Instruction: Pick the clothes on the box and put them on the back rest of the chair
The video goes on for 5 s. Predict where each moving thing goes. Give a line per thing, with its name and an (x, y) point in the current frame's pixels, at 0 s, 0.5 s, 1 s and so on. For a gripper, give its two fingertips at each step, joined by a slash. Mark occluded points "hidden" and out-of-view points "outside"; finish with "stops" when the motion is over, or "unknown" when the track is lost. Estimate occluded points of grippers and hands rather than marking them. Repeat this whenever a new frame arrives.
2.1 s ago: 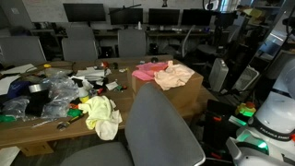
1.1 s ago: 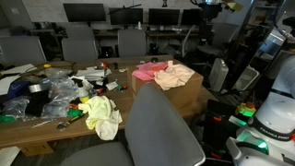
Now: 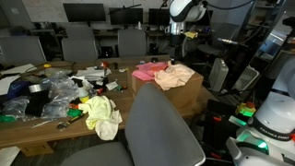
peach shirt: (174, 76) (174, 76) (174, 76) (174, 77) (175, 77) (177, 75) (184, 68) (196, 64) (201, 72) (197, 80) (189, 86)
gripper: (177, 61)/(174, 64) (176, 67)/(172, 69) (177, 74)/(172, 77) (176, 76)/(173, 79) (178, 73)/(177, 74) (188, 61)/(188, 61) (196, 49)/(196, 49) (207, 30)/(207, 30) (213, 33)/(213, 33) (214, 38)/(214, 38) (195, 42)/(196, 42)

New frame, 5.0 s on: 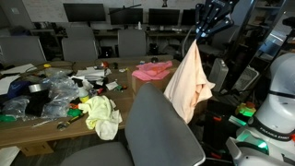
peach shirt: (189, 86) (186, 91) (187, 103) (189, 115) (183, 123) (179, 130) (175, 134) stops
gripper: (195, 42)/(196, 42) (187, 52)/(187, 52) (184, 76)/(184, 76) (166, 77)/(167, 77) (153, 82)/(153, 82) (150, 96)/(150, 96) (150, 85)/(155, 93) (156, 49)/(160, 63) (176, 34)/(173, 43) (173, 40)/(167, 42) (169, 53)/(162, 56)

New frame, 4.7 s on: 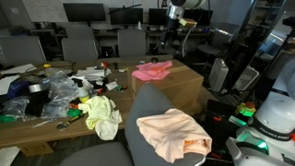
pink shirt with orange print: (152, 71) (152, 71) (152, 71) (152, 71) (152, 71) (152, 71) (151, 71) (151, 71) (159, 66) (172, 53) (180, 57)
gripper: (170, 47)/(163, 49) (169, 58)/(162, 61) (167, 64)/(159, 67) (167, 69)/(159, 72) (168, 71)/(161, 74) (167, 71)/(160, 73) (165, 73)/(163, 73) (165, 71)/(164, 72) (166, 55)/(166, 55) (176, 36)/(176, 36) (188, 30)/(188, 30)

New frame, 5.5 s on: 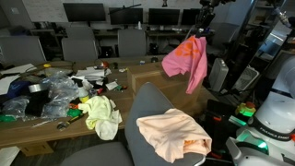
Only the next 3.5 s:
pink shirt with orange print: (188, 60) (191, 74) (191, 86) (180, 90) (171, 93) (169, 96) (167, 99) (166, 101)
gripper: (197, 38)/(197, 38) (201, 51)/(202, 51) (200, 60)/(201, 60) (182, 63)/(183, 63) (172, 68)/(173, 69) (171, 75)/(172, 75) (169, 78)/(170, 79) (167, 80)/(169, 81)

